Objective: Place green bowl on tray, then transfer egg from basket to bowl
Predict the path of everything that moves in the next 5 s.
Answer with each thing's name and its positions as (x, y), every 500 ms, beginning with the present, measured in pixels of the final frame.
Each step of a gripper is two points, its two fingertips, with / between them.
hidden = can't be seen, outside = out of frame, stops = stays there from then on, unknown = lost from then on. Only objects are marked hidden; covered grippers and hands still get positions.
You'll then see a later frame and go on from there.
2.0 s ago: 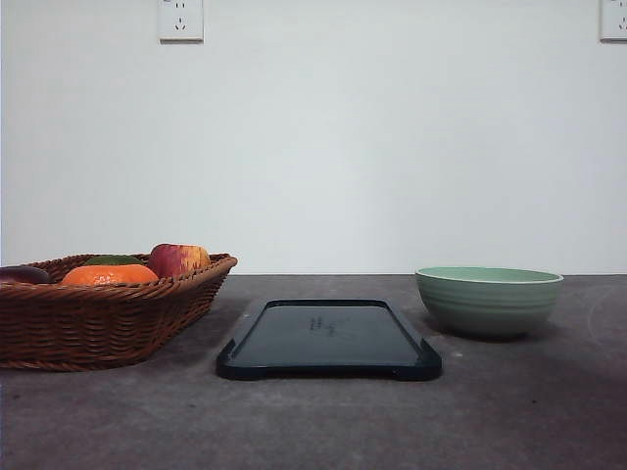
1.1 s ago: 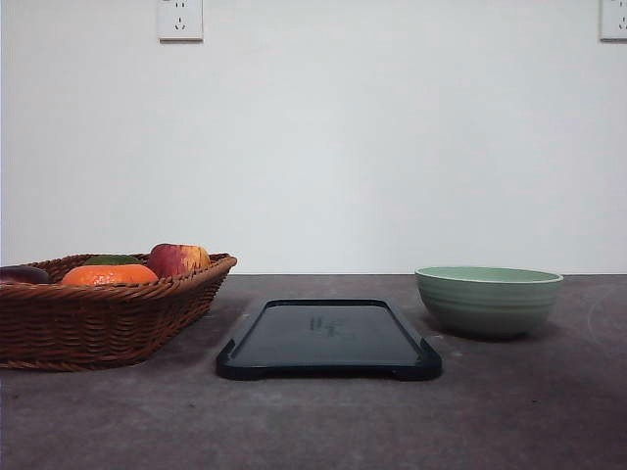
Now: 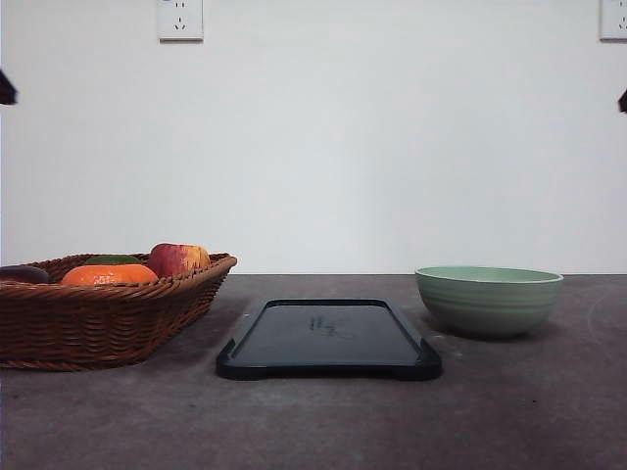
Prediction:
green ribbed bowl: (489, 302) (489, 302) (489, 302) (489, 302) (491, 301) (484, 283) (414, 210) (328, 237) (307, 286) (317, 297) (317, 297)
robot's left gripper: (22, 96)/(22, 96) (76, 140)/(77, 139) (61, 148)/(92, 133) (66, 141)/(97, 126) stops
robot's right gripper: (609, 112)/(610, 112) (581, 160)/(582, 160) (574, 162)/(607, 173) (564, 199)/(600, 209) (543, 276)/(568, 282) (556, 262)/(556, 262) (480, 166)/(480, 166) (360, 218)/(360, 218) (362, 276)/(363, 277) (350, 255)/(369, 258) (374, 199)/(393, 205)

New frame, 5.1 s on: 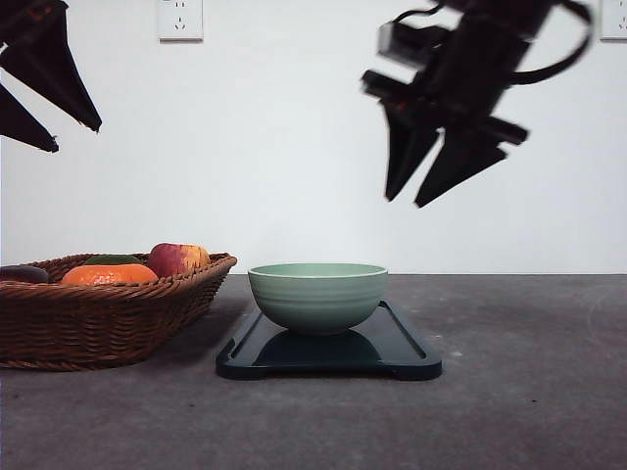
brown egg: hidden hidden hidden hidden hidden hidden hidden hidden (140, 165) (177, 184) (245, 220)
robot's left gripper: (66, 141)/(97, 126) (66, 141)/(97, 126) (81, 146)/(114, 133) (99, 239)/(134, 237) (102, 277)/(144, 276) (101, 301)/(142, 300) (101, 307)/(140, 307) (109, 308)/(129, 308) (110, 222)/(130, 220) (225, 132)/(242, 125) (302, 136)/(320, 129)
robot's right gripper: (384, 199)/(404, 205) (469, 178)/(492, 186) (463, 130)/(485, 140) stops

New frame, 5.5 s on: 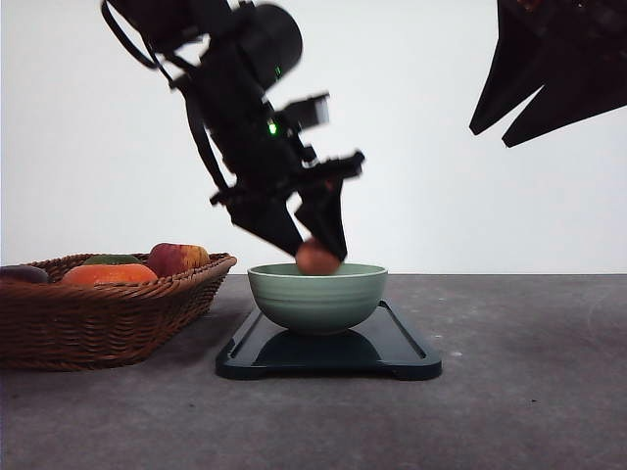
robot's left gripper: (326, 258)/(344, 256) (330, 298)/(349, 298) (324, 311)/(347, 312) (323, 291)/(356, 291) (297, 176)/(329, 167) (215, 132)/(249, 117) (57, 150)/(97, 135) (2, 149)/(45, 131) (24, 139)/(24, 139) (17, 129)/(17, 129) outside
robot's right gripper: (466, 135)/(488, 145) (470, 141)/(492, 151) (470, 141)/(492, 151) (474, 147)/(497, 156) (480, 154)/(503, 163) (480, 154)/(503, 163) (488, 159)/(510, 167) (491, 159)/(513, 166) (501, 162)/(501, 162) stops

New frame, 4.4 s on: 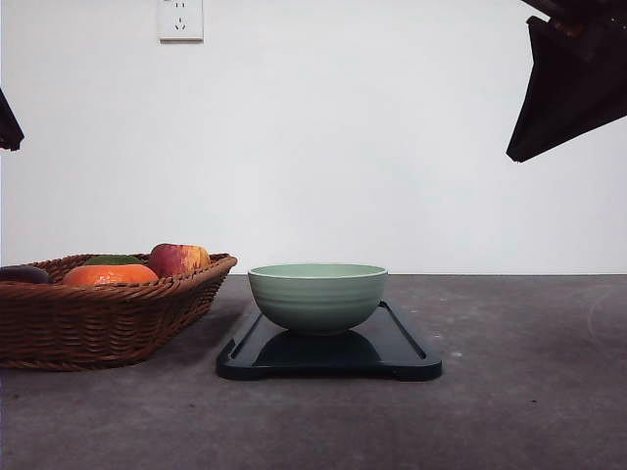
robot's left gripper: (23, 139)/(23, 139) outside outside outside stops
robot's right gripper: (501, 162)/(502, 162) (501, 162)/(501, 162) (501, 162)/(501, 162) (501, 162)/(501, 162) (501, 160)/(502, 160) (543, 88)/(544, 89) outside outside outside stops

